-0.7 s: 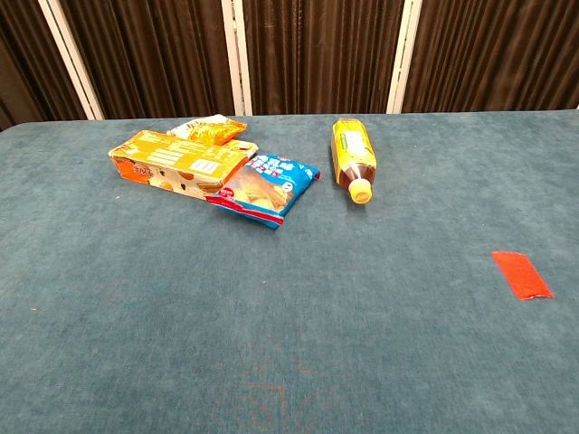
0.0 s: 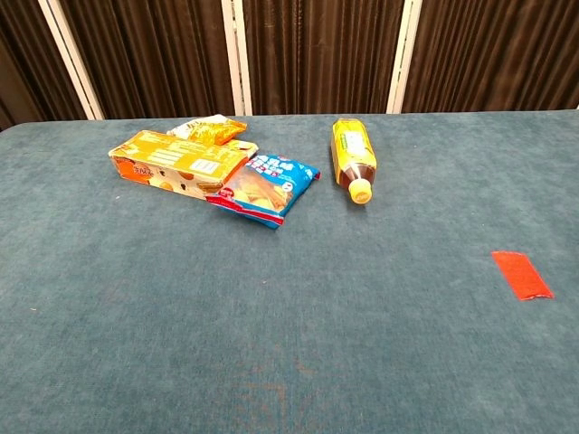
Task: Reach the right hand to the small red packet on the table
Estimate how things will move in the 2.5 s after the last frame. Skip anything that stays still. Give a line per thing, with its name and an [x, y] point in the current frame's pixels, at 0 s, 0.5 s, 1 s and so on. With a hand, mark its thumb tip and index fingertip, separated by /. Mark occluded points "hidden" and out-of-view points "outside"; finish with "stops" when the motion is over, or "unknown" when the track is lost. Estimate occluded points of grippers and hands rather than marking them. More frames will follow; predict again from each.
black and white right robot hand: outside outside [574, 322]/[565, 290] [554, 310]/[536, 288] [540, 297]/[530, 288] [537, 285]/[531, 281]

